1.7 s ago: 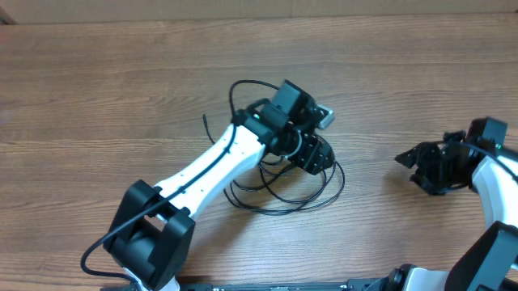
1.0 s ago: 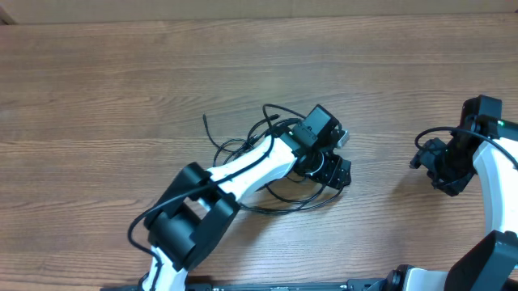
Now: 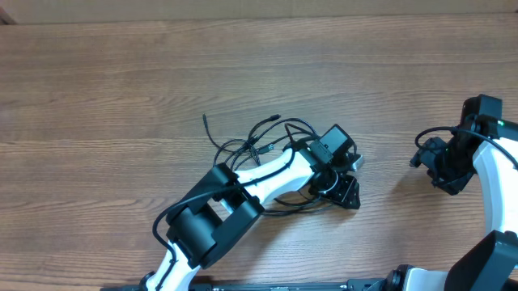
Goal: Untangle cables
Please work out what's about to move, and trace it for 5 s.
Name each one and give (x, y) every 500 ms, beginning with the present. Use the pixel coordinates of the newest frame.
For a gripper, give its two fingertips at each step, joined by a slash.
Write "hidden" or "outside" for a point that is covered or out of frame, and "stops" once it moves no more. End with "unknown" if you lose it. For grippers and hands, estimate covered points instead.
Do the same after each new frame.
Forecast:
short black cable: (280, 174) (272, 167) (258, 132) (235, 94) (180, 78) (133, 80) (108, 118) (84, 129) (86, 153) (83, 170) (77, 176)
black cable with silver plugs: (271, 157) (269, 154) (262, 146) (253, 136) (254, 136) (259, 141) stops
robot's left gripper: (345, 203)/(358, 207) (344, 191)/(344, 191) (285, 92)/(285, 92) (207, 27)/(207, 27) outside (107, 24)/(107, 24) (53, 39)/(53, 39) outside (89, 116)/(89, 116) (80, 138)/(80, 138) (62, 152)/(62, 152)

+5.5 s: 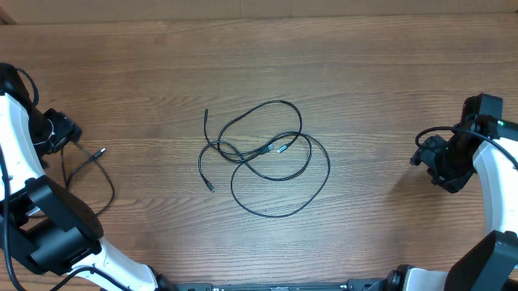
robot's left gripper: (52, 164)/(77, 142) (65, 153)/(94, 122) (156, 113)/(190, 101) (263, 110)/(298, 119) (300, 141)/(331, 150) (303, 155)/(330, 159) (321, 161)/(340, 163) (324, 154)/(328, 154) (294, 104)/(302, 103) (298, 121)/(316, 123) (308, 152)/(327, 157)
robot's right gripper: (413, 164)/(435, 181) (405, 158)/(438, 184) stops

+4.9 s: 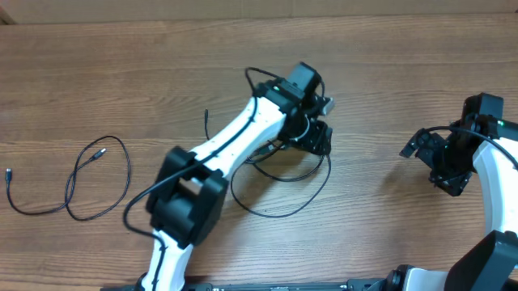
black cable with silver plugs: (265, 141) (265, 141) (266, 142) (267, 142) (267, 142) (273, 143) (274, 139) (265, 125) (224, 89) (185, 87) (178, 82)
black USB-A cable: (268, 170) (268, 170) (268, 170) (268, 170) (268, 170) (269, 170) (270, 170) (270, 169) (259, 153) (249, 155) (250, 155)
robot's left gripper: (309, 146)/(328, 151) (318, 163)/(333, 165) (327, 166)/(340, 167) (326, 166)/(340, 168) (325, 170)/(338, 171) (343, 172)/(351, 171) (355, 172)/(355, 172) (333, 134)/(334, 134) (251, 56)/(251, 56) (180, 16)/(180, 16) outside

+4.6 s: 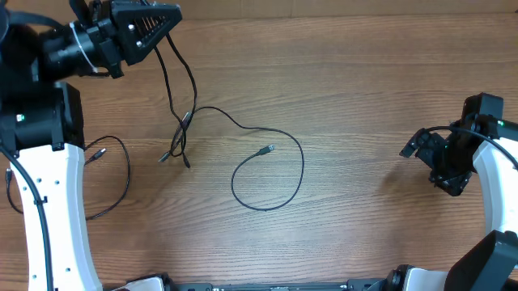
black cable with silver plugs: (178, 89) (178, 80) (179, 79) (179, 92) (175, 134) (161, 128) (125, 139) (92, 161) (96, 156) (97, 128) (94, 66)
black USB-A cable: (247, 157) (250, 155) (252, 158) (249, 165) (237, 174) (237, 174) (237, 174) (236, 173) (236, 173) (237, 168) (240, 157)
robot's left gripper: (179, 14)/(179, 14) outside outside outside (173, 25)/(173, 25) (156, 38)/(156, 38) (78, 29)/(78, 29) (9, 77)/(9, 77) (38, 88)/(38, 88) (89, 9)/(90, 9) outside

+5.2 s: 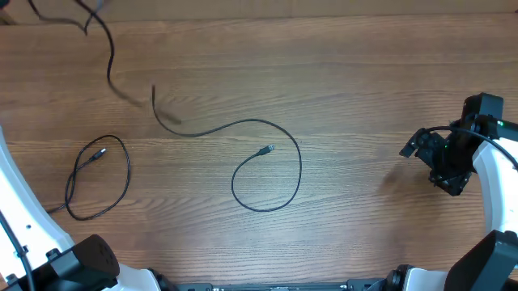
black cable with silver plugs: (93, 40) (85, 97) (82, 142) (83, 176) (95, 179) (101, 178) (107, 177) (110, 176) (111, 176) (81, 135) (53, 119)
robot's left gripper: outside outside (9, 101)/(10, 101) (18, 141)/(18, 141) (83, 115)/(83, 115) (66, 126)/(100, 104) (82, 141)/(115, 119) (67, 151)/(99, 131) (102, 165)/(105, 163) (38, 105)/(38, 105) outside/(10, 93)

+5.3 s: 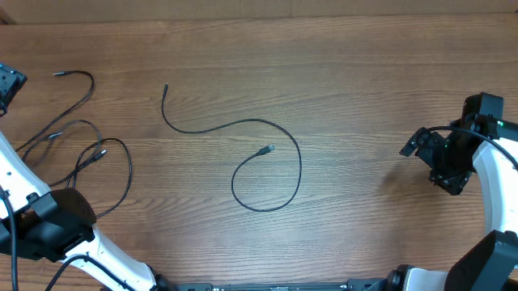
black cable with silver plugs: (53, 129) (44, 141) stops
black USB-A cable: (243, 151) (243, 151) (243, 151) (243, 151) (243, 151) (243, 151) (245, 151) (254, 151) (263, 153) (276, 154) (279, 149)
robot's left gripper: outside/(17, 89) (26, 115)/(52, 82) (143, 73)/(187, 61) (204, 92)/(246, 97) (257, 120)/(291, 120) (279, 140)/(312, 136) (283, 147)/(319, 144) (317, 152)/(344, 145) (329, 161)/(344, 157) (351, 157)/(351, 157) (350, 144)/(350, 144)

